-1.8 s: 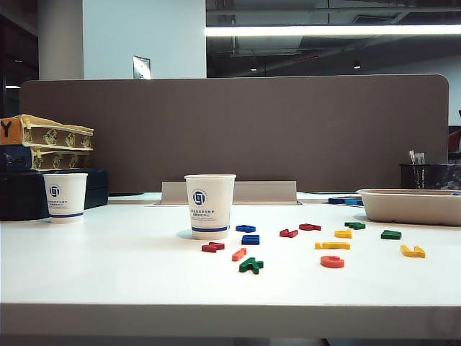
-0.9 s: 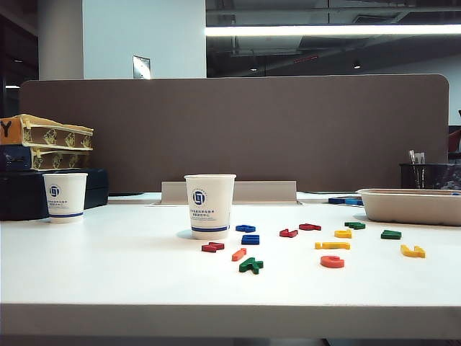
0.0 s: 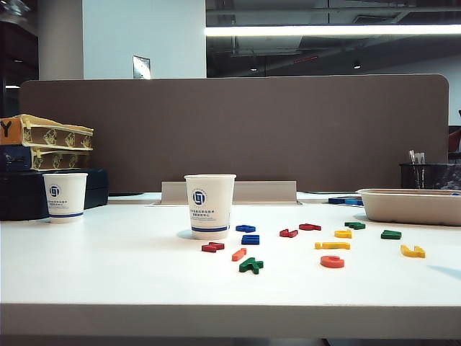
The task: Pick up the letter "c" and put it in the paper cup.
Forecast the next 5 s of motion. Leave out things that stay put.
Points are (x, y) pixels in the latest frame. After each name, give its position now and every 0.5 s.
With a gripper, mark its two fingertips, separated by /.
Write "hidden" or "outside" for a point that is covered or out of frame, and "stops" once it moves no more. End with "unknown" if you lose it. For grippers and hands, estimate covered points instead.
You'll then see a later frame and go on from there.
robot's left gripper: (25, 17)/(25, 17) (73, 64)/(75, 63) (107, 83)/(110, 81) (167, 138)/(168, 138) (190, 143)/(195, 145) (198, 178)/(203, 182) (206, 158)/(211, 164) (210, 167)/(215, 173) stops
robot's right gripper: outside (383, 52)/(389, 56) (363, 106)/(371, 110) (358, 142)/(371, 146) (354, 190)/(368, 192) (330, 210)/(343, 210) (327, 226)/(340, 224) (327, 229)/(340, 228) (326, 244)/(339, 242) (314, 238)/(330, 236) (323, 249)/(339, 248)

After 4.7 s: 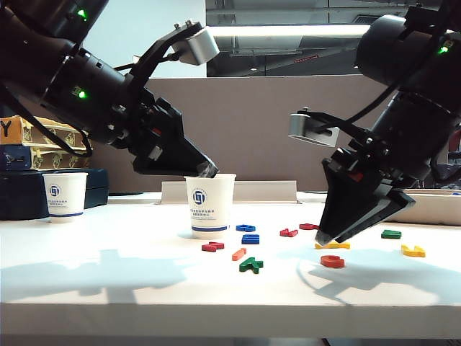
robot's right gripper: (319, 243)/(334, 242) (323, 254)/(340, 251) (326, 259)/(341, 253) (316, 268)/(334, 259) (317, 268)/(334, 259) (330, 265)/(347, 256) (330, 264)/(346, 255) (327, 261)/(343, 253) (324, 267)/(340, 259) (327, 266)/(338, 260) (328, 265)/(336, 261)

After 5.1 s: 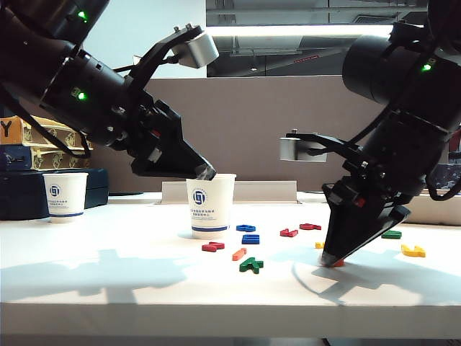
orange-red letter c: (333, 261) (330, 248) (317, 207) (294, 155) (280, 126) (267, 116) (253, 120) (224, 130) (213, 145) (201, 145) (204, 158)
robot's left gripper: (209, 168)/(214, 174) (207, 168)/(212, 174) (207, 144)/(213, 150) (194, 129)/(201, 134) (172, 117)/(179, 121) (173, 111)/(181, 114) (161, 110)/(169, 112) (145, 109)/(153, 111) stops
robot's right gripper: (328, 265)/(336, 261) (321, 250)/(330, 246) (315, 217)/(324, 215) (287, 157)/(297, 156) (275, 133)/(284, 132) (260, 111)/(269, 112) (244, 117)/(254, 119) (215, 129)/(225, 131) (207, 143)/(217, 145) (192, 145)/(202, 146) (197, 157)/(207, 158)

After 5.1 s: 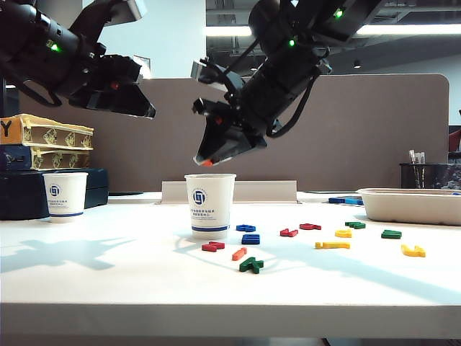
robot's left gripper: (144, 111)/(153, 112) (144, 111)/(153, 112) (144, 111)/(153, 112) (132, 87)/(141, 88) (110, 61)/(119, 62) (66, 19)/(74, 19) outside outside outside outside outside
robot's right gripper: (198, 163)/(208, 164) (197, 173)/(210, 174) (197, 173)/(211, 174) (206, 136)/(221, 139) (219, 101)/(233, 105) (248, 72)/(251, 73) (278, 38)/(279, 38) outside outside outside outside

